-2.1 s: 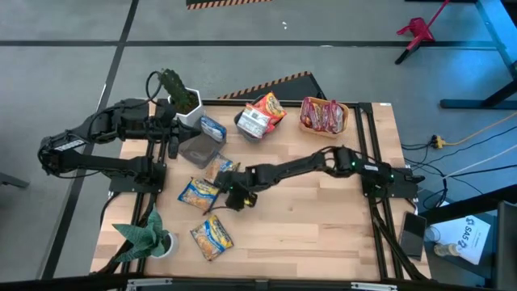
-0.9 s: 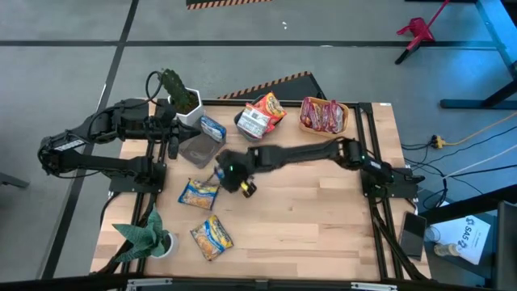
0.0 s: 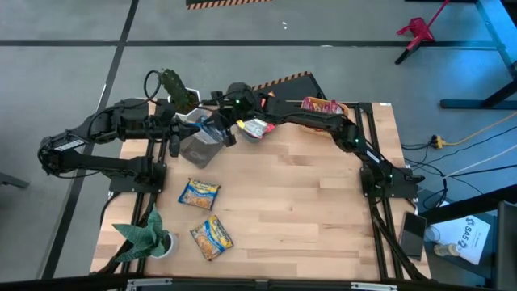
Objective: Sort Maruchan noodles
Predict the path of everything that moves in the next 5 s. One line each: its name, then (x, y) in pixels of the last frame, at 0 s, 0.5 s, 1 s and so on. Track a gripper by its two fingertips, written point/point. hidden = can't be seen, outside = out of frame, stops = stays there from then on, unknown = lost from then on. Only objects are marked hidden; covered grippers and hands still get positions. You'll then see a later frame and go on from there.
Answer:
blue and yellow noodle packet: (208, 133) (210, 131) (212, 134) (216, 137) stops
robot's right gripper: (201, 124)/(201, 124) (204, 122)/(204, 122) (206, 125)/(206, 125) (208, 126)/(208, 126) (210, 126)/(210, 119) (213, 125)/(213, 117) (210, 132)/(209, 124) (219, 157)/(216, 149) (223, 146)/(220, 139) (213, 184)/(208, 177) (211, 210)/(204, 206)

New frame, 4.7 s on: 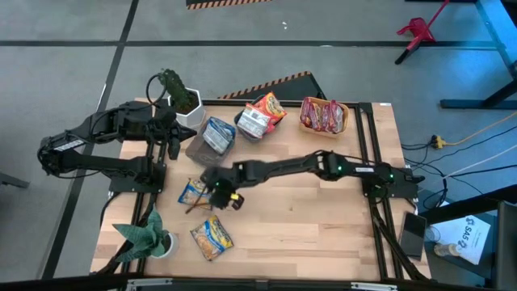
blue and yellow noodle packet: (199, 194) (197, 191) (199, 192) (203, 192) (197, 164) (200, 145) (204, 144) stops
robot's left gripper: (197, 133)/(197, 133) (196, 131)/(196, 131) (196, 130)/(196, 130) (196, 130)/(196, 130) (196, 129)/(196, 129) (195, 125)/(195, 125) (195, 119)/(195, 119) stops
robot's right gripper: (214, 198)/(207, 193) (209, 209)/(202, 206) (208, 198)/(206, 197) (203, 199)/(203, 199) (195, 167)/(195, 167) (193, 141)/(193, 141) (199, 136)/(199, 136) (206, 139)/(206, 139) (210, 146)/(210, 140) (209, 147)/(208, 139) (214, 211)/(208, 204)

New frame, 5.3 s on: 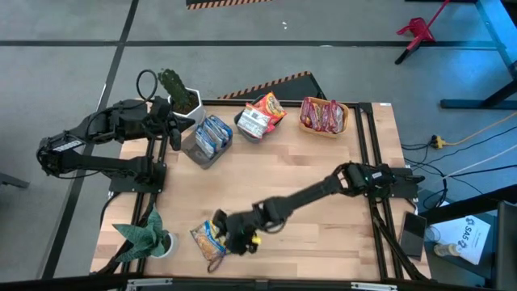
blue and yellow noodle packet: (212, 238) (211, 238) (211, 238) (211, 239) (210, 239) (209, 239) (208, 239) (208, 239) (210, 238) (212, 226) (211, 199)
robot's right gripper: (223, 242)/(216, 237) (235, 247)/(230, 241) (234, 245)/(230, 237) (233, 248)/(228, 243) (229, 256)/(224, 250) (231, 261)/(225, 259) (229, 260)/(223, 258) (230, 252)/(224, 250) (230, 247)/(229, 247) (230, 230)/(230, 230) (220, 200)/(220, 200)

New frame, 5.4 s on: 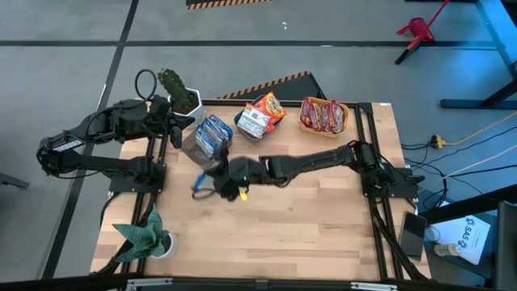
robot's right gripper: (206, 173)/(206, 173) (203, 141)/(203, 141) (223, 170)/(221, 160) (224, 171)/(223, 158) (220, 172)/(221, 159) (220, 176)/(219, 166) (220, 173)/(220, 173) (203, 165)/(203, 165) (230, 173)/(228, 167) (238, 182)/(233, 172) (234, 175)/(232, 170)

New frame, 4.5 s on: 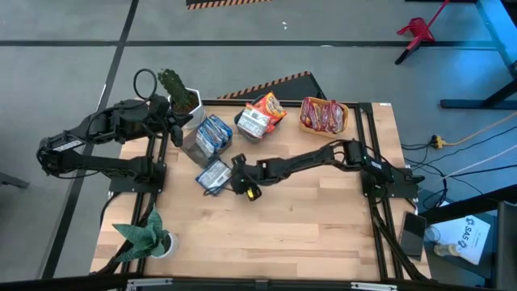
blue and yellow noodle packet: (215, 177) (215, 178) (216, 178) (220, 175) (212, 148) (210, 148) (209, 147) (206, 146) (203, 146) stops
robot's left gripper: (193, 116)/(193, 116) (192, 115)/(192, 115) (192, 115)/(192, 115) (192, 115)/(192, 115) (191, 115)/(191, 115) (191, 113)/(191, 113) (190, 112)/(190, 112) (190, 112)/(190, 112) (189, 111)/(189, 111) (192, 110)/(192, 110) (164, 106)/(164, 106)
robot's right gripper: (238, 182)/(233, 172) (234, 175)/(232, 170) (234, 178)/(234, 178) (215, 163)/(215, 163) (209, 134)/(209, 134) (208, 131)/(208, 131) (210, 134)/(210, 134) (207, 134)/(207, 133) (210, 136)/(208, 128) (220, 118)/(219, 109) (288, 120)/(285, 110)

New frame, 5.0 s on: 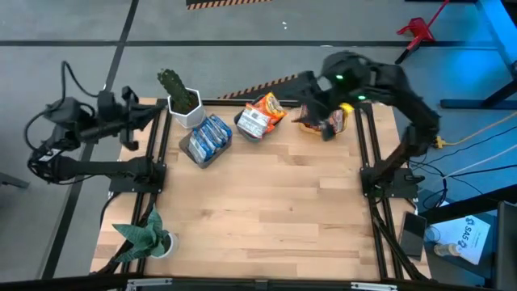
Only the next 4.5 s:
robot's left gripper: (164, 106)/(164, 106) (167, 133)/(167, 133) (193, 155)/(193, 155) (205, 162)/(205, 162) (206, 156)/(206, 156) stops
robot's right gripper: (288, 120)/(285, 110) (323, 131)/(324, 121) (324, 152)/(325, 145) stops

